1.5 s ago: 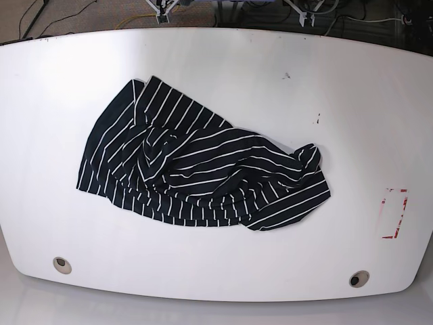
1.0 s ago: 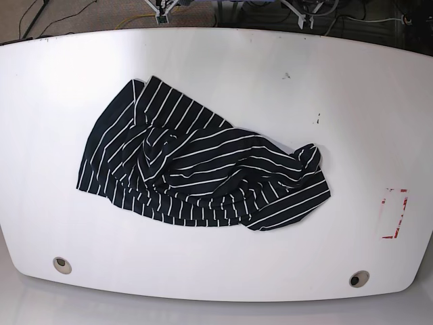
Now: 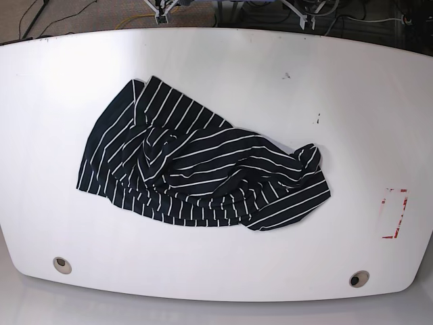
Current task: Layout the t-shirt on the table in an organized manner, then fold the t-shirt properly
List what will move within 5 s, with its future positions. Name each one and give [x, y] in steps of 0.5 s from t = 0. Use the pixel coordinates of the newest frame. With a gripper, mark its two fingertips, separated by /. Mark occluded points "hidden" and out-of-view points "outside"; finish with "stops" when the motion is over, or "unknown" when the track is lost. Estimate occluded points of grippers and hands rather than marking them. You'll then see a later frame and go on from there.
robot's left gripper: [301, 8]/[289, 8] [301, 6]/[289, 6] [301, 5]/[289, 5] [306, 1]/[294, 0] outside outside outside outside outside [355, 12]/[338, 9] [355, 37]/[338, 34]
robot's right gripper: [181, 4]/[179, 4] [183, 5]/[181, 5] [183, 4]/[181, 5] [184, 4]/[182, 5] outside outside outside outside outside [139, 5]/[136, 5] [139, 32]/[136, 33]

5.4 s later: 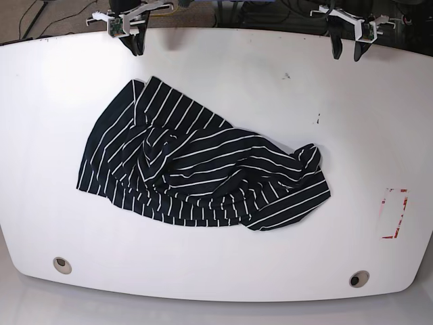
robot's left gripper: [357, 63]/[340, 61] [359, 83]/[332, 79] [362, 95]/[328, 91] [367, 101]/[332, 97] [380, 101]/[346, 98] [388, 99]/[354, 98] stops
robot's right gripper: [138, 57]/[135, 58] [155, 75]/[137, 77] [174, 86]/[153, 90] [193, 106]/[173, 112] [194, 121]/[174, 126] [206, 127]/[187, 136] [217, 147]/[198, 157] [227, 172]/[209, 183] [229, 187]/[212, 197] [226, 183]/[209, 192] [221, 180]/[218, 181]

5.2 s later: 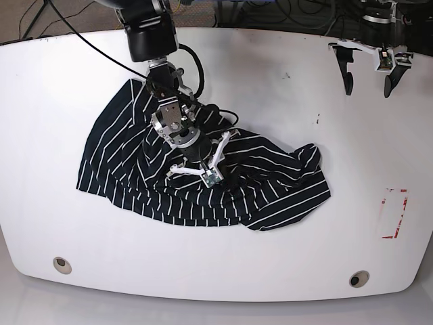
navy striped t-shirt: [196, 165] [196, 167] [198, 173] [207, 202] [216, 248] [239, 265] [265, 254] [261, 257] [252, 251] [237, 237] [237, 243]
robot's left gripper: [386, 98]/[352, 95] [386, 97]/[352, 95] [370, 99]/[336, 93] [309, 121]/[277, 107] [284, 157]/[253, 144] [278, 192]/[249, 182] [271, 217]/[241, 208] [255, 207]/[254, 207] [260, 191]/[258, 190] [283, 189]/[282, 188] [325, 220]/[324, 219]
robot's right gripper: [222, 183]/[220, 185] [221, 196]/[218, 197] [220, 219]/[217, 220] [215, 284]/[212, 285] [223, 323]/[220, 324] outside outside outside outside [202, 323]/[199, 324] outside

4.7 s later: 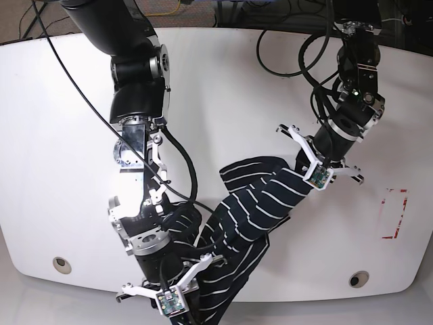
navy striped t-shirt: [231, 232] [240, 250] [249, 269] [257, 288] [271, 276] [271, 278] [251, 238] [243, 189] [245, 158] [251, 144] [252, 143]
robot's left gripper: [296, 196]/[294, 196] [341, 244]/[340, 243] [363, 290]/[362, 289] [390, 306]/[388, 306] [398, 302]/[396, 302] [398, 302]/[396, 301] [374, 249]/[372, 249] [353, 171]/[352, 171] [346, 118]/[345, 118] [346, 105]/[345, 104] [346, 103]/[345, 102]
robot's right gripper: outside outside outside outside outside outside [140, 280]/[137, 280] [146, 192]/[144, 193] [155, 139]/[153, 139] [178, 118]/[137, 122] [179, 118]/[136, 122]

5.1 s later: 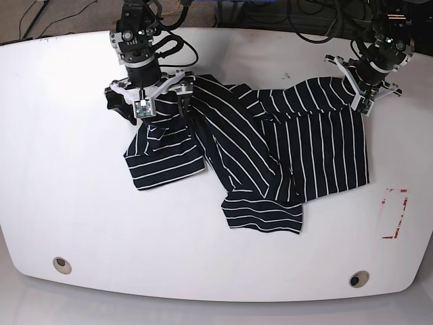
navy striped t-shirt: [252, 143] [252, 143] [252, 143] [252, 143] [252, 143] [252, 143] [252, 143] [252, 143] [252, 143] [252, 147] [251, 155]
robot's left gripper: [346, 103]/[345, 102] [346, 103]/[345, 103] [346, 103]/[345, 103] [346, 103]/[345, 102] [346, 103]/[345, 102] [346, 103]/[345, 102] [346, 103]/[345, 102] [347, 104]/[345, 104] [347, 108]/[346, 108] [348, 115]/[347, 115] [371, 130]/[370, 130]
robot's right gripper: [180, 120]/[137, 125] [219, 127]/[177, 143] [205, 116]/[167, 141] [185, 123]/[153, 145] [181, 124]/[154, 142] [182, 122]/[163, 135] [183, 115]/[165, 127] [183, 116]/[166, 127] [181, 119]/[179, 120] [175, 137]/[173, 138] [155, 161]/[153, 162]

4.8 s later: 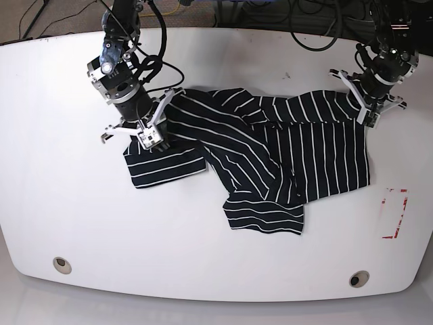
navy striped t-shirt: [251, 149] [251, 161] [249, 188] [260, 235] [274, 277] [277, 295] [277, 305] [277, 311] [267, 278] [254, 209] [252, 164]
robot's left gripper: [356, 119]/[355, 119] [381, 140]/[380, 140] [394, 205]/[393, 205] outside outside outside outside outside outside outside [426, 124]/[425, 124]
robot's right gripper: [163, 151]/[161, 152] [146, 189]/[143, 190] [127, 246]/[124, 246] [99, 299]/[97, 300] outside outside outside outside outside [85, 211]/[83, 211] [103, 147]/[101, 148]

